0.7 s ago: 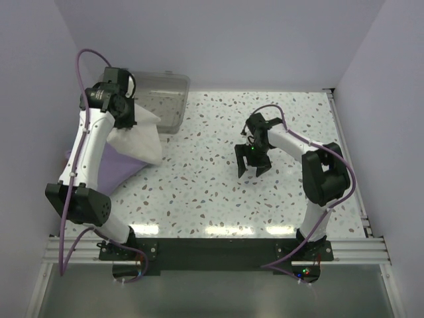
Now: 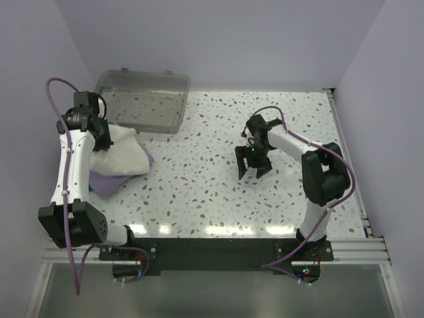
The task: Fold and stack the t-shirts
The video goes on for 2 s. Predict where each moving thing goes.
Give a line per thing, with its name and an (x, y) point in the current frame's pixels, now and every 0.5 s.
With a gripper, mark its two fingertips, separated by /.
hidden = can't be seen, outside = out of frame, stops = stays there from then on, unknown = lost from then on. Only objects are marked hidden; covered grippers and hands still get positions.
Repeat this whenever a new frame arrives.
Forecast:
white folded t-shirt: (118, 154) (111, 162) (107, 164) stops
robot's left gripper: (104, 149)/(105, 149) (78, 165)/(97, 158) (73, 154)/(97, 141) (170, 159)/(193, 159) (193, 157)/(217, 161)
robot's right gripper: (240, 179)/(256, 178) (240, 177)/(256, 176) (241, 170)/(258, 170) (247, 167)/(265, 167) (252, 167)/(271, 168)

